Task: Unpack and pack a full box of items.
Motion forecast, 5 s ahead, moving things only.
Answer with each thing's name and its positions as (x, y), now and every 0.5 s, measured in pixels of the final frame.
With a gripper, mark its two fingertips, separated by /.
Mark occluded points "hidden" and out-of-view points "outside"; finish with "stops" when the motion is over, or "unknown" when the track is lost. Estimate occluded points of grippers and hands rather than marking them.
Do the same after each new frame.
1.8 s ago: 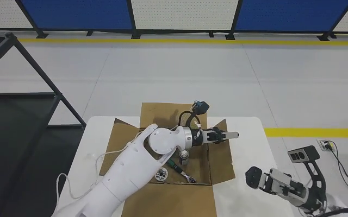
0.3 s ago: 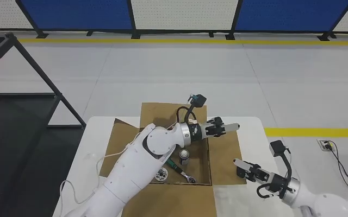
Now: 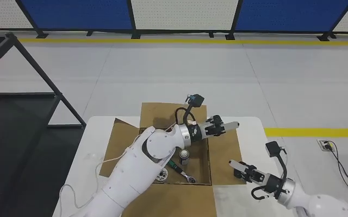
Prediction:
robot's left gripper: (219, 121)/(239, 125) (200, 131)/(216, 135) (198, 133)/(213, 136) (165, 135)/(173, 134) (149, 146)/(152, 147) (138, 145)/(135, 144) (107, 155)/(93, 155) (108, 155)/(93, 155) (95, 154)/(79, 148) (91, 156)/(76, 149) (91, 156)/(76, 149)
robot's right gripper: (230, 162)/(236, 167) (225, 159)/(236, 165) (221, 161)/(233, 166) (218, 159)/(231, 164) (218, 158)/(230, 161) (197, 162)/(216, 156) (175, 160)/(201, 153) (175, 160)/(201, 153) (158, 173)/(187, 153) (159, 160)/(189, 146) (167, 165)/(194, 152)

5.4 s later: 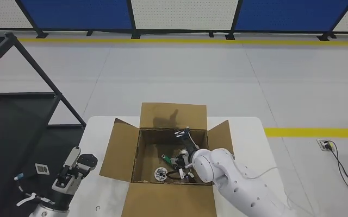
purple spray can: (184, 157) (184, 157) (186, 154) (187, 152) (188, 151) (195, 150) (238, 137) (248, 137) (256, 150) (264, 162) (263, 163)
robot's right gripper: (169, 161)/(197, 150) (171, 160)/(193, 151) (177, 155)/(184, 152) (179, 151)/(188, 147) (182, 152)/(191, 147) (187, 151)/(196, 145) (231, 137)/(242, 134) (242, 137)/(253, 135) (267, 145)/(278, 146) (261, 158)/(270, 160) (253, 159)/(262, 161)

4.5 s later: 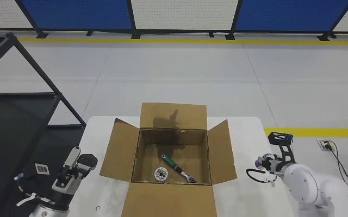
robot's left gripper: (91, 156)/(76, 149) (91, 156)/(76, 149) (91, 156)/(76, 149) (91, 156)/(76, 149) (91, 156)/(76, 149) (91, 156)/(76, 149) (91, 156)/(76, 149) (93, 156)/(84, 147) (84, 157)/(68, 148) (87, 157)/(74, 147) (75, 161)/(56, 151)
robot's right gripper: (261, 158)/(270, 160) (253, 159)/(262, 161) (256, 160)/(265, 162) (256, 161)/(265, 163) (250, 155)/(282, 164) (258, 139)/(298, 145) (258, 139)/(298, 145) (229, 126)/(272, 113) (200, 127)/(239, 106) (188, 134)/(224, 111) (163, 149)/(192, 123)

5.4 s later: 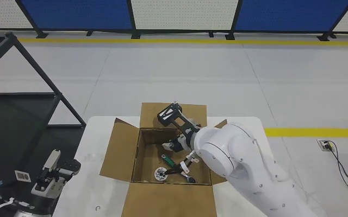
robot's right gripper: (162, 148)/(191, 123) (153, 161)/(178, 138) (149, 161)/(176, 145) (149, 160)/(176, 144) (157, 165)/(183, 149) (158, 165)/(180, 152) (163, 164)/(175, 156) (164, 164)/(175, 157) (167, 164)/(177, 157) (166, 163)/(179, 156) (170, 164)/(179, 160)

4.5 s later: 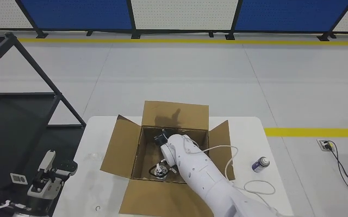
green-handled ratchet wrench: (179, 168) (179, 167) (178, 165) (175, 156) (171, 147) (179, 151) (182, 153) (183, 154) (184, 156) (183, 159) (182, 161)
robot's right gripper: (166, 163)/(179, 156) (170, 164)/(179, 160) (173, 158)/(175, 157) (168, 151)/(170, 149) (164, 140)/(166, 138) (175, 146)/(177, 144) (179, 148)/(181, 147) (184, 147)/(187, 145) (182, 152)/(184, 150) (176, 154)/(178, 152) (177, 160)/(179, 158)

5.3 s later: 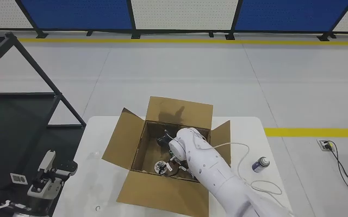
robot's right gripper: (177, 161)/(180, 159) (175, 156)/(177, 154) (166, 159)/(183, 149) (162, 159)/(189, 146) (169, 159)/(192, 144) (175, 161)/(188, 149) (176, 161)/(185, 152) (175, 161)/(185, 152) (178, 168)/(187, 159) stops

